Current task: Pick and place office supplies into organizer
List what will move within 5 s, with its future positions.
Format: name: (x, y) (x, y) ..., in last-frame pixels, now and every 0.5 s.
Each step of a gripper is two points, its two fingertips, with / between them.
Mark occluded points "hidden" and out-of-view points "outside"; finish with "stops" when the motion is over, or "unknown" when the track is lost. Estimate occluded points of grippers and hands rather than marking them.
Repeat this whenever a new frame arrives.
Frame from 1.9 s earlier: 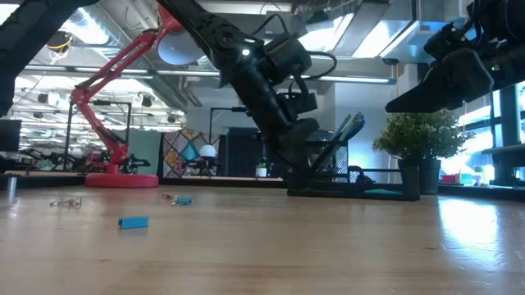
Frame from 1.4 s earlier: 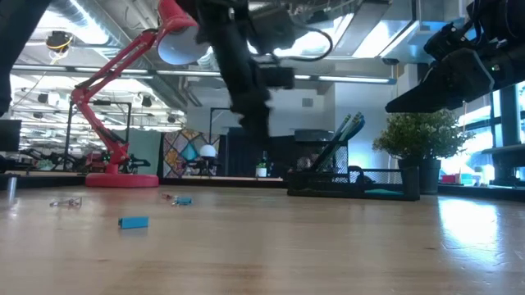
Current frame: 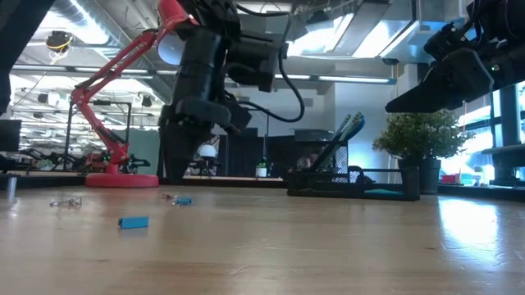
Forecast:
red binder clip: (167, 197) (167, 197) (167, 197) (167, 197) (167, 197) (167, 197) (166, 197) (187, 191) (283, 162) hidden hidden
robot's left gripper: (170, 179)/(174, 181) (170, 179)/(174, 181) (166, 191)/(170, 194) (166, 189)/(170, 192) (166, 191)/(171, 194) (165, 194)/(169, 197) (162, 204)/(167, 207) (170, 202)/(171, 203) (282, 161)/(284, 162) (309, 162)/(312, 163) (306, 170)/(311, 172)

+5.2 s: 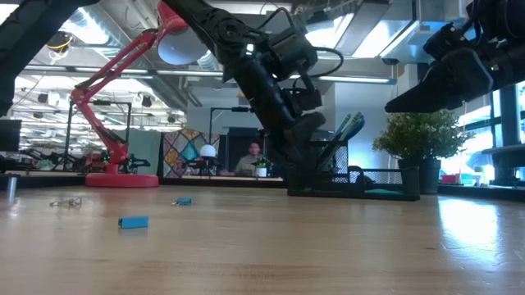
blue binder clip: (182, 201) (182, 201) (182, 201) (182, 201) (181, 201) (184, 202) (197, 202) (205, 202) stops
robot's left gripper: (306, 169)/(312, 171) (321, 140)/(326, 134) (272, 144)/(288, 136) (205, 168)/(223, 170) (182, 191)/(203, 195) (179, 198)/(199, 202) (203, 198)/(223, 200) (215, 181)/(233, 181) (218, 181)/(227, 181) (217, 182)/(223, 182) (217, 186)/(220, 190)

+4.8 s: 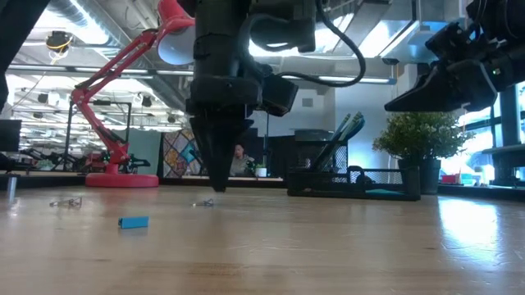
blue binder clip: (204, 202) (204, 202) (204, 202) (204, 202) (203, 204) (242, 184) (301, 152) (306, 154) hidden (312, 189) (311, 191)
robot's left gripper: (218, 185)/(220, 189) (200, 201)/(203, 208) (208, 205)/(210, 213) (210, 206)/(213, 214) (202, 216)/(203, 221) (247, 182)/(249, 184) (303, 146)/(307, 148) (311, 154)/(315, 155) (309, 174)/(315, 175) (308, 171)/(316, 173) (220, 152)/(223, 153)

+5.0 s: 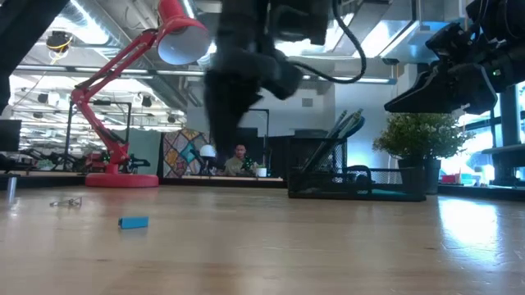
pink binder clip: (67, 202) (67, 202) (67, 202) (67, 202) (67, 202) (65, 201) (65, 201) (65, 201) (65, 201) (45, 198) (26, 194)
robot's left gripper: (220, 152)/(223, 153) (147, 149)/(149, 153) (99, 174)/(94, 182) (110, 165)/(109, 170) (83, 184)/(83, 190) (63, 195)/(63, 203) (81, 199)/(73, 205) (87, 200)/(76, 204) (84, 201)/(72, 206) (78, 203)/(70, 207) (81, 205)/(77, 207)
robot's right gripper: (390, 105)/(386, 104) (389, 104)/(386, 103) (385, 90)/(383, 91) (383, 80)/(381, 82) (382, 75)/(380, 77) (382, 73)/(380, 75) (382, 73)/(380, 75) (382, 78)/(381, 80) (385, 90)/(383, 91) stops

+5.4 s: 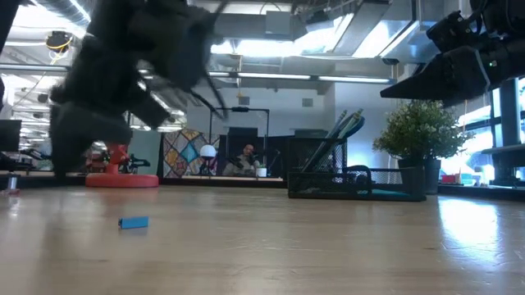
robot's left gripper: (61, 172)/(61, 175) (14, 156)/(17, 159) (43, 158)/(47, 159) (46, 158)/(50, 160) (46, 158)/(50, 160) (45, 159)/(49, 160) (49, 161)/(53, 162) (48, 162)/(60, 164) (48, 162)/(61, 164) (18, 158)/(41, 162) outside/(18, 163)

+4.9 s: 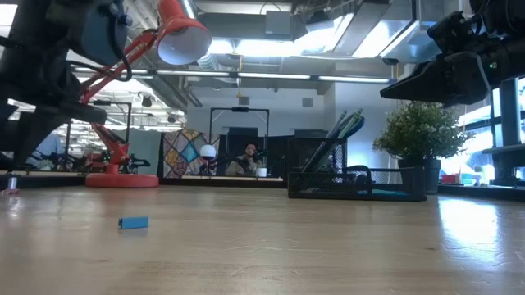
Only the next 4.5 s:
robot's left gripper: outside/(18, 163) outside/(23, 163) outside/(18, 164) (52, 165)/(63, 168) (98, 164)/(99, 167) (55, 183)/(57, 189) (21, 173)/(20, 180) (24, 174)/(18, 180) (16, 180)/(9, 187) (8, 189)/(1, 197)

